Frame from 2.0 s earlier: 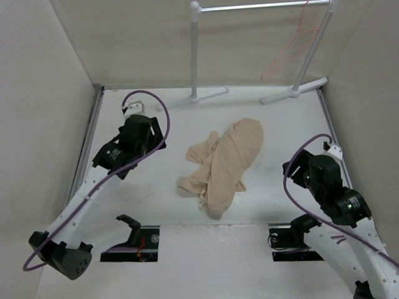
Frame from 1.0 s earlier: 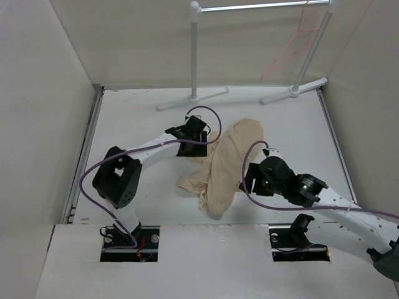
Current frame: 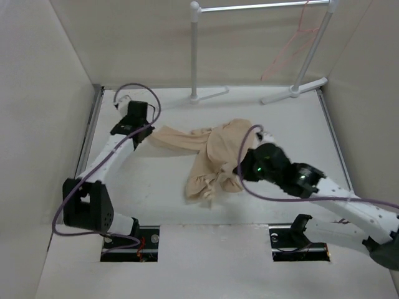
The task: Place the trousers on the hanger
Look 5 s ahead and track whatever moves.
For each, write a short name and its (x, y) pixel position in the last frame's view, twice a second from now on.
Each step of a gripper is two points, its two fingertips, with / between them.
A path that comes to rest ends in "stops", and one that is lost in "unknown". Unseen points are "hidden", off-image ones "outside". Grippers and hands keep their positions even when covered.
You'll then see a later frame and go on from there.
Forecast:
beige trousers: (214, 154) (210, 151) (207, 143) (206, 139) (207, 167) (207, 168) (207, 168) (207, 168) (203, 155) (198, 161) (198, 160)
robot's left gripper: (146, 131)/(147, 130) (81, 87)/(82, 85) (88, 80)/(88, 78) (60, 87)/(61, 85) (81, 138)/(82, 134) (191, 132)/(200, 129) (224, 147)/(233, 148) (225, 148)/(227, 148) (120, 71)/(123, 70) (117, 127)/(126, 123) (118, 122)/(127, 116)
robot's right gripper: (234, 170)/(234, 170) (296, 111)/(296, 111) (284, 96)/(284, 96) (312, 104)/(312, 104) (308, 158)/(308, 158) (311, 158)/(311, 158) (304, 160)/(304, 160) (303, 159)/(303, 159) (306, 159)/(306, 159) (296, 140)/(296, 140) (296, 137)/(296, 137)

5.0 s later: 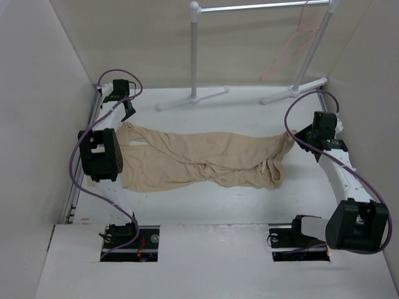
beige trousers: (198, 160) (198, 160) (198, 148) (202, 149) (203, 149) (205, 151) (210, 155) stops
robot's left gripper: (118, 122)/(127, 116) (124, 132)/(126, 131) (101, 84)/(108, 78) (128, 140)/(137, 133) (171, 164)/(181, 161) (170, 177)/(172, 176) (168, 199)/(177, 196) (151, 159)/(154, 157) (122, 123)/(125, 118) (117, 125)/(119, 120) (115, 107)/(115, 106)
robot's right gripper: (296, 137)/(296, 137) (295, 140)/(295, 140) (299, 112)/(305, 122) (292, 149)/(296, 155) (278, 170)/(288, 178) (299, 181)/(299, 181) (322, 178)/(324, 190) (285, 159)/(285, 159) (255, 163)/(256, 163) (253, 156)/(254, 157) (258, 154)/(260, 154)

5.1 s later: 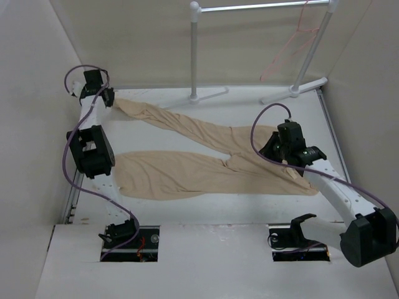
beige trousers: (212, 158) (202, 153) (204, 156) (208, 158) (207, 156) (211, 156) stops
robot's left gripper: (112, 99)/(113, 98) (100, 63)/(100, 61) (113, 86)/(113, 85) (113, 66)/(113, 64) (118, 68)/(118, 66) (107, 113)/(107, 111) (102, 149)/(103, 141) (118, 99)/(123, 92) (125, 111)/(126, 109) (123, 109)/(124, 108) (117, 97)/(121, 92)
robot's right gripper: (259, 153)/(260, 154) (266, 145)/(267, 146) (278, 132)/(285, 139) (290, 122)/(299, 129) (296, 125)/(296, 125) (311, 115)/(316, 124) (281, 106)/(288, 114) (261, 128)/(262, 129) (252, 135)/(254, 137) (257, 129)/(266, 135) (256, 128)/(267, 135)

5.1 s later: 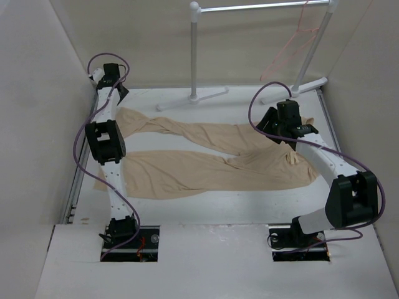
robot's left gripper: (118, 102)/(123, 97) (124, 111)/(125, 109) (121, 113)/(124, 110) (121, 113)/(123, 111) (122, 110)/(123, 109) (115, 77)/(116, 76) (110, 69)/(111, 68) (107, 98)/(108, 97) (107, 81)/(108, 79) (107, 120)/(109, 118) (97, 120)/(102, 115)
robot's right gripper: (256, 128)/(266, 135) (252, 130)/(263, 136) (257, 128)/(267, 135) (255, 124)/(266, 131) (257, 120)/(268, 127) (257, 121)/(267, 128) (256, 126)/(267, 133) (264, 125)/(274, 133) (263, 124)/(272, 132) (256, 126)/(266, 134) (256, 133)/(259, 135)

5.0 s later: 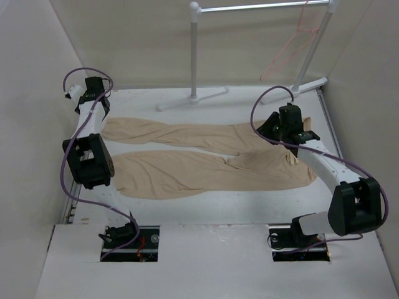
beige trousers: (208, 157) (208, 157) (208, 156) (206, 154) (206, 153) (205, 155) (208, 153) (208, 149) (208, 145) (208, 141) (210, 143)
robot's left gripper: (96, 123)/(100, 117) (109, 122)/(113, 117) (112, 120)/(112, 119) (107, 83)/(108, 82) (97, 78)/(98, 76) (107, 91)/(108, 90) (98, 99)/(98, 97) (88, 95)/(89, 94) (96, 100)/(97, 99) (97, 84)/(97, 83) (105, 100)/(110, 91)
robot's right gripper: (256, 132)/(260, 134) (254, 134)/(258, 137) (254, 129)/(260, 134) (257, 128)/(264, 133) (261, 127)/(271, 135) (307, 103)/(316, 114) (299, 121)/(300, 122) (331, 116)/(331, 116) (325, 117)/(325, 117) (322, 109)/(322, 109) (318, 105)/(325, 116)

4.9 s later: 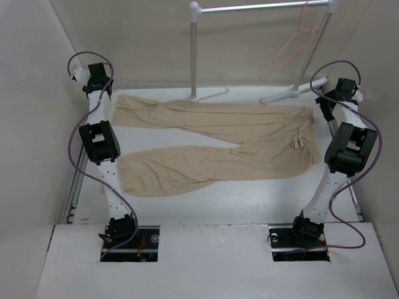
robot's left gripper: (103, 92)/(107, 84) (113, 126)/(117, 117) (117, 123)/(117, 121) (108, 138)/(108, 136) (102, 143)/(103, 139) (110, 156)/(114, 147) (101, 174)/(105, 164) (103, 171)/(107, 163) (102, 159)/(103, 157) (97, 146)/(98, 144) (94, 169)/(99, 159)
robot's right gripper: (319, 104)/(325, 115) (290, 114)/(291, 115) (290, 124)/(297, 132) (295, 136)/(303, 147) (306, 143)/(312, 155) (285, 156)/(286, 157) (251, 166)/(256, 169) (249, 167)/(253, 169) (247, 167)/(252, 169) (248, 164)/(253, 166) (249, 159)/(258, 164)

